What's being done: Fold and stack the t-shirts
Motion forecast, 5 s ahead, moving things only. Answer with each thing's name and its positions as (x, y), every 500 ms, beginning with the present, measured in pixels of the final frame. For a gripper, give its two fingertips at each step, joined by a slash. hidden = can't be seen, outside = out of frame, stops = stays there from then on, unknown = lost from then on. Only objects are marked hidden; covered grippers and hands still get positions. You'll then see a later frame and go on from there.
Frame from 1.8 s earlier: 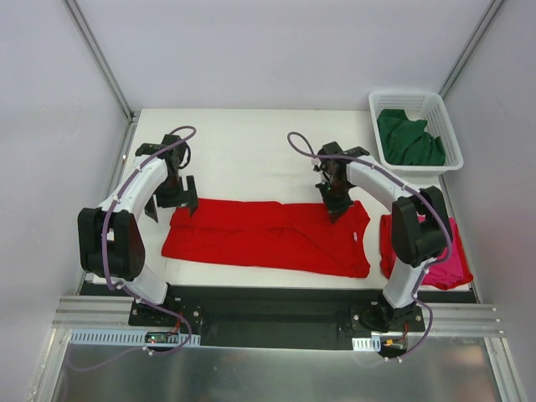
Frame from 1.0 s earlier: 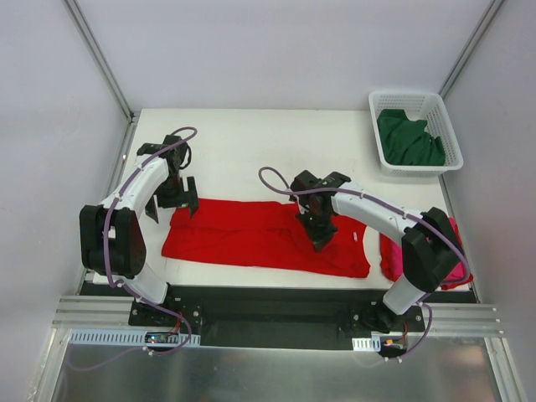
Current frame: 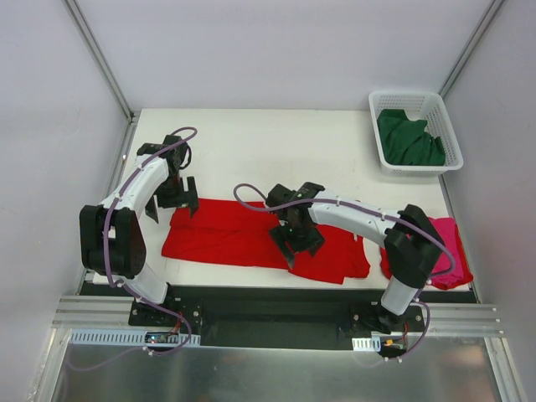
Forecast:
robot's right gripper: (291, 266)/(311, 256) (320, 232)/(341, 229) (338, 214)/(356, 215) (340, 218)/(353, 219) (346, 217)/(346, 217) (354, 209)/(355, 210) (356, 201)/(357, 201) (355, 201)/(355, 201) (354, 195)/(354, 195) (354, 196)/(354, 196) (345, 195)/(363, 197)

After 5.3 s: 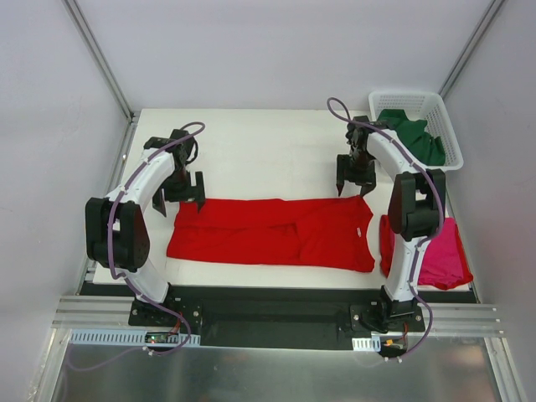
red t-shirt: (276, 232) (276, 233) (276, 233) (276, 234) (276, 236) (275, 236) (275, 235) (274, 234) (272, 232) (270, 225) (265, 217)
robot's left gripper: (165, 214)/(196, 212) (167, 214)/(198, 213) (172, 216)/(202, 215) (173, 217)/(203, 216) (173, 217)/(204, 216) (176, 209)/(207, 209) (210, 206)/(238, 208) (204, 235)/(232, 238) (200, 243)/(228, 245) (207, 246)/(236, 246) (209, 249)/(239, 247)
robot's right gripper: (341, 195)/(360, 197) (316, 206)/(336, 204) (325, 218)/(345, 215) (326, 218)/(348, 214) (331, 222)/(357, 217) (342, 199)/(371, 199) (326, 237)/(354, 234) (318, 247)/(345, 244) (311, 230)/(337, 225) (304, 206)/(329, 202) (299, 192)/(324, 188)

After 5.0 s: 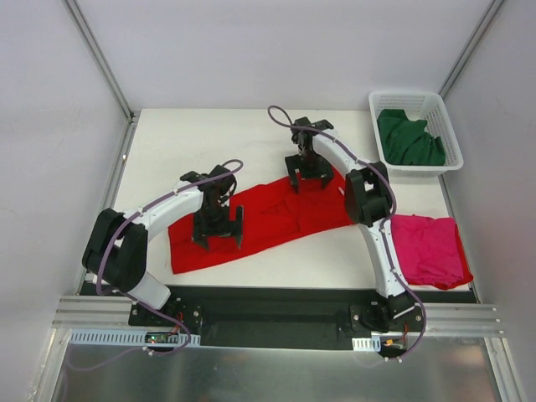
red t-shirt: (265, 218) (267, 205) (270, 193) (273, 186) (276, 183) (276, 187) (292, 210) (301, 220) (301, 220) (300, 219) (297, 216)
robot's left gripper: (209, 249)/(239, 247) (209, 246)/(239, 244) (199, 258)/(230, 254) (192, 253)/(224, 248) (159, 256)/(189, 240) (164, 258)/(192, 239) (170, 252)/(197, 234) (175, 248)/(201, 229) (178, 251)/(204, 233) stops
robot's right gripper: (299, 192)/(324, 188) (303, 172)/(327, 168) (304, 149)/(327, 149) (252, 152)/(277, 148) (236, 204)/(259, 198) (238, 213)/(260, 204) (268, 246)/(290, 232) (289, 233)/(314, 221) (288, 215)/(315, 214) (290, 206)/(316, 205) (287, 201)/(311, 195)

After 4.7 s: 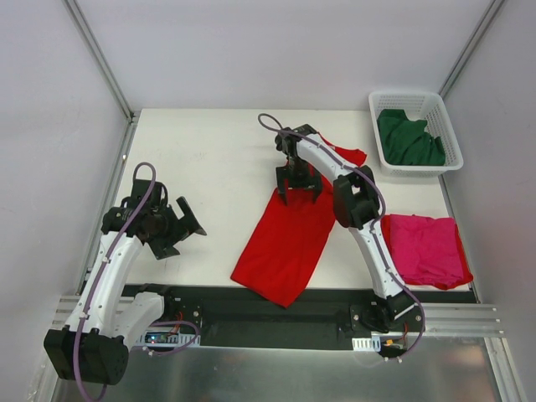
red t-shirt: (300, 218) (296, 216) (292, 214) (287, 212) (285, 214) (283, 215) (281, 217) (289, 211) (297, 204) (295, 212) (295, 216)
robot's right gripper: (288, 205)/(314, 202) (283, 199)/(306, 191) (288, 203)/(302, 186) (292, 197)/(316, 184) (264, 193)/(286, 207) (260, 199)/(283, 210) (279, 215)/(304, 220) (294, 213)/(320, 210) (296, 199)/(322, 197) (284, 210)/(310, 207) (262, 260)/(286, 247)

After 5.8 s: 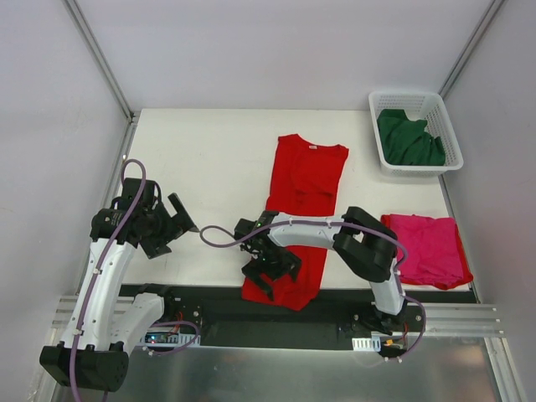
red t-shirt: (296, 222) (296, 222) (296, 222) (295, 221) (289, 215) (283, 194) (282, 194) (281, 193) (280, 193) (280, 196) (280, 200)
robot's right gripper: (272, 300)/(293, 281) (266, 233)/(291, 223) (285, 211)/(309, 204) (282, 211)/(307, 204) (276, 188)/(300, 186) (263, 160)/(284, 167) (258, 191)/(285, 184) (271, 240)/(293, 225) (264, 235)/(286, 219) (267, 216)/(290, 205) (269, 227)/(293, 217)

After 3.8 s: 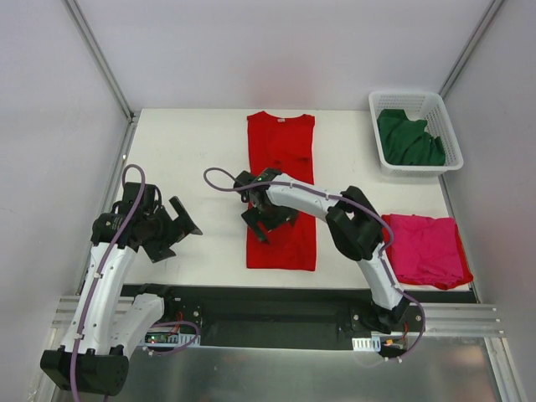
red t-shirt: (281, 193) (280, 195) (280, 197) (280, 211) (278, 205) stops
robot's left gripper: (174, 252)/(200, 232) (174, 252)/(200, 232) (175, 252)/(200, 232) (175, 251)/(201, 231) (176, 251)/(202, 231) (183, 230)/(209, 212) (226, 223)/(253, 214) (233, 191)/(249, 177) (235, 179)/(238, 168) (234, 223)/(240, 202) (234, 252)/(239, 233)
robot's right gripper: (270, 241)/(292, 225) (260, 217)/(284, 204) (269, 220)/(292, 210) (270, 237)/(294, 227) (268, 228)/(292, 218) (301, 184)/(330, 181) (315, 239)/(334, 251) (307, 184)/(311, 197) (308, 146)/(307, 157) (310, 208)/(313, 227) (318, 243)/(320, 260)

